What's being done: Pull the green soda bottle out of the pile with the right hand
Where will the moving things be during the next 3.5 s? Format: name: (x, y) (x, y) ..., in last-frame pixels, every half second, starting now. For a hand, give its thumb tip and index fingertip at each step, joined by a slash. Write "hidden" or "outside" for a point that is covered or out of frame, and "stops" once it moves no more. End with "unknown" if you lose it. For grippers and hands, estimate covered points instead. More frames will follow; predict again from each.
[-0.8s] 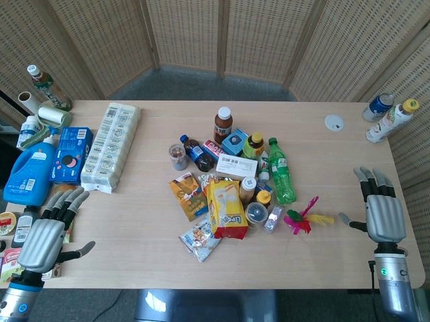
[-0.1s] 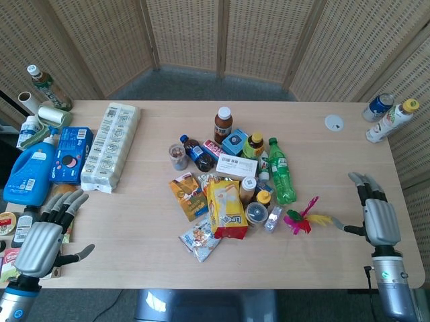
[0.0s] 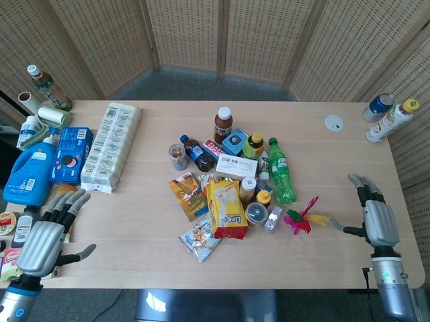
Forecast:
green soda bottle: (282, 173) (282, 173) (282, 173) (282, 173) (280, 171) (288, 177) (300, 183) (315, 187)
colorful feather shuttlecock: (303, 218) (303, 218) (303, 218) (303, 218) (296, 215) (309, 209) (327, 200) (338, 184)
left robot hand: (95, 246)/(89, 195) (101, 246)/(97, 195) (102, 247)/(98, 196) (99, 247)/(94, 196) (89, 247)/(82, 196) (87, 247)/(79, 196) (88, 247)/(79, 196) (91, 250)/(83, 199)
right robot hand: (331, 219)/(349, 175) (322, 230)/(341, 192) (311, 233)/(329, 199) (298, 230)/(312, 200) (283, 225)/(296, 193) (291, 214)/(305, 189) (303, 201)/(320, 181) (308, 182)/(331, 161)

